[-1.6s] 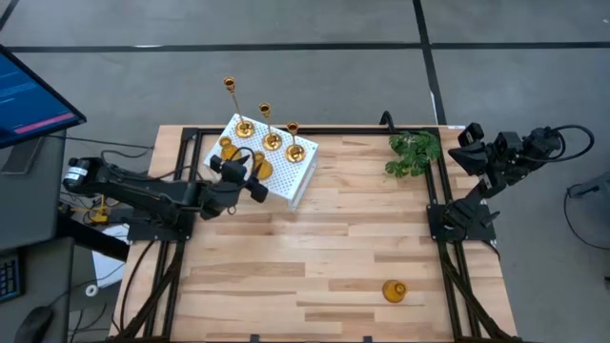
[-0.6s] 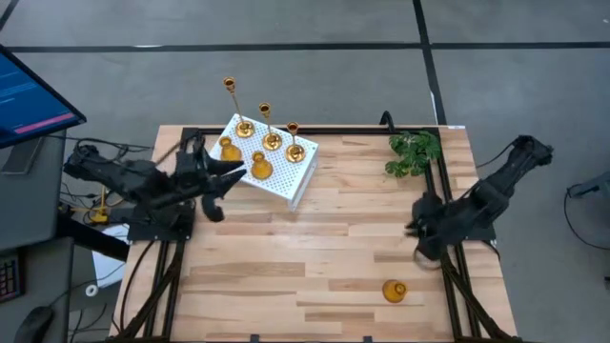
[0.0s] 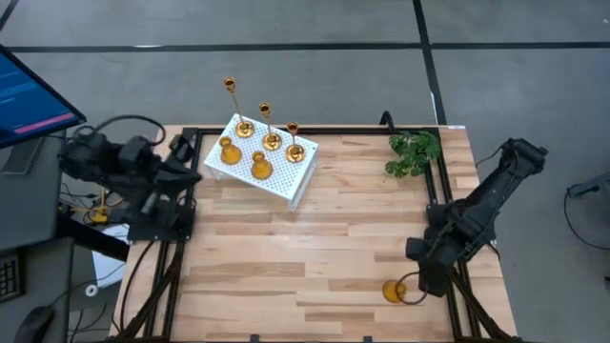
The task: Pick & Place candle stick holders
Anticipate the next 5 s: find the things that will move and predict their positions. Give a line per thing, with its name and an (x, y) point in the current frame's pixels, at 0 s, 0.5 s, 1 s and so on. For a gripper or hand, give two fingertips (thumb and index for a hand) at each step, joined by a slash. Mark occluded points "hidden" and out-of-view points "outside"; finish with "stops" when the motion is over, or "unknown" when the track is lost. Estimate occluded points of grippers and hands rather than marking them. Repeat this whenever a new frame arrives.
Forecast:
amber glass candle holder: (395, 291) (391, 291) (387, 290) (383, 284) (380, 279) (371, 261) (354, 230) (328, 200) (295, 180) (288, 176) (289, 174)
robot's left gripper: (182, 159)/(182, 159) (165, 162)/(165, 162) (168, 156)/(168, 157) (171, 151)/(170, 152) stops
robot's right gripper: (422, 281)/(423, 265) (410, 299)/(410, 283) (387, 298)/(387, 281) (375, 291)/(375, 280) (372, 286)/(372, 277) (363, 271)/(363, 262) (345, 236)/(345, 227) (321, 204)/(322, 195) (286, 185)/(286, 176) (277, 182)/(277, 173) (273, 175)/(274, 166)

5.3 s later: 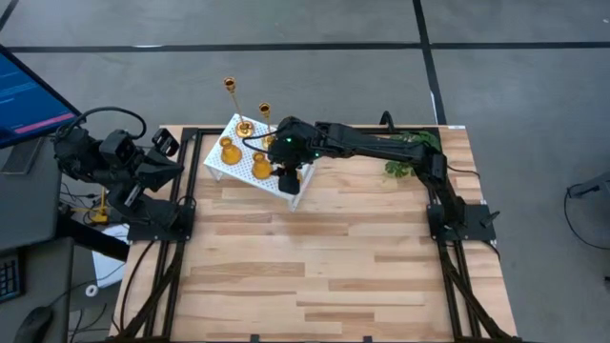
amber glass candle holder: (291, 174) (291, 174) (291, 174) (291, 174) (291, 174) (291, 174) (289, 171) (287, 171) (284, 171) (274, 175) (272, 176)
robot's left gripper: (172, 152)/(171, 152) (172, 152)/(171, 152) (172, 152)/(171, 152) (172, 152)/(171, 152) (170, 155)/(169, 156) (170, 154)/(170, 154) (171, 153)/(170, 154) (171, 153)/(170, 154) (171, 153)/(170, 154) (171, 153)/(170, 154) (220, 160)/(220, 160)
robot's right gripper: (271, 173)/(271, 164) (264, 169)/(264, 164) (260, 168)/(259, 154) (316, 173)/(316, 172) (308, 178)/(308, 178) (296, 185)/(296, 185) (296, 178)/(296, 178) (307, 175)/(307, 175) (299, 165)/(299, 165) (291, 175)/(291, 175) (315, 164)/(315, 164)

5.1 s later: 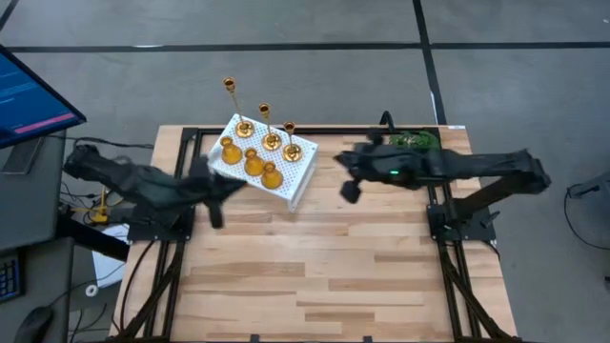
robot's left gripper: (234, 170)/(234, 170) (258, 193)/(258, 193) (257, 184)/(257, 184) (266, 182)/(266, 182) (271, 179)/(271, 179) (275, 185)/(275, 185) (194, 149)/(194, 149) (188, 157)/(188, 158) (221, 185)/(221, 185) (234, 197)/(234, 197) (241, 205)/(241, 206)
robot's right gripper: (330, 158)/(330, 158) (372, 152)/(372, 152) (380, 157)/(380, 157) (382, 156)/(382, 156) (382, 159)/(382, 159) (383, 158)/(383, 158) (435, 127)/(435, 127) (420, 151)/(420, 151) (395, 180)/(395, 180) (388, 182)/(388, 182) (384, 185)/(384, 185)

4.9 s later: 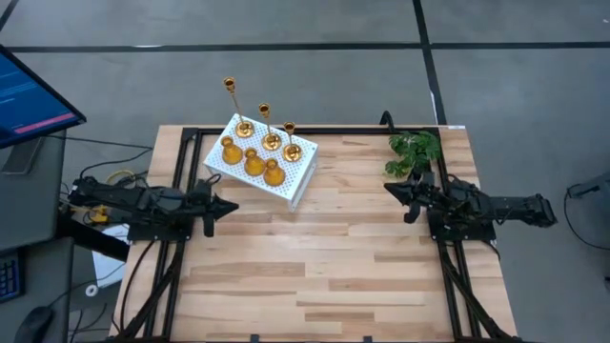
black computer mouse: (34, 325) (34, 325) (34, 325) (34, 325) (34, 325) (34, 325) (36, 324) (38, 325) (36, 327) (38, 328) (46, 331)
human hand: outside outside outside outside outside (22, 318)/(46, 322) (26, 320)/(50, 322) (28, 322)/(52, 322) (25, 323)/(48, 323) (27, 324)/(50, 324) (35, 327)/(58, 329)

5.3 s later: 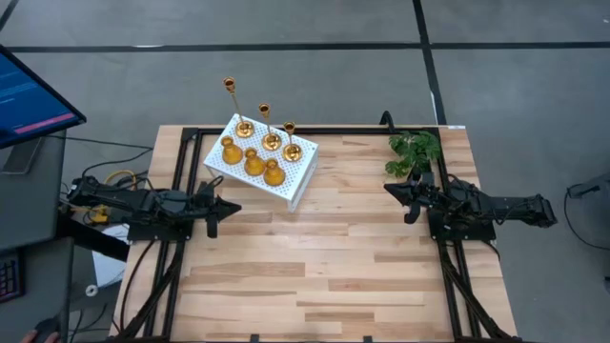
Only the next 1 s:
black computer mouse: (46, 334) (45, 311) (46, 323)
human hand: (34, 332)/(57, 333) (35, 304)/(56, 306) (38, 314)/(58, 319)

